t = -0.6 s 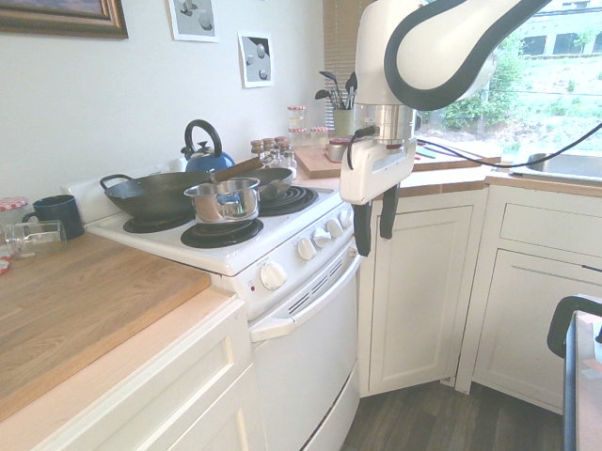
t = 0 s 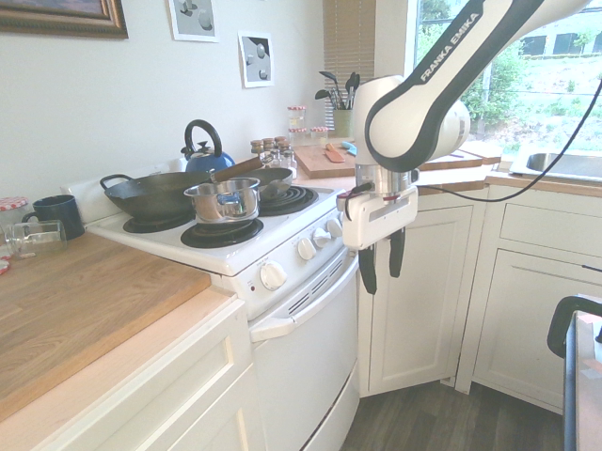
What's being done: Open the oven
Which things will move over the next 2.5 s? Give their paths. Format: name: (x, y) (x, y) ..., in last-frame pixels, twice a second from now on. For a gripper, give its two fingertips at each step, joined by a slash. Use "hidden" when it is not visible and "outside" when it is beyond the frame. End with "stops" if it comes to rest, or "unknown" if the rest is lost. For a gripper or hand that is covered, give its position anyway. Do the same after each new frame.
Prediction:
white oven door: (309, 350) (309, 350) (309, 350) (309, 350) (326, 359) (348, 370)
robot gripper: (372, 293)/(395, 276) (347, 299)/(363, 278) (324, 285)/(341, 267) (318, 292)/(335, 275) (362, 317)/(377, 299) (415, 324)/(427, 304)

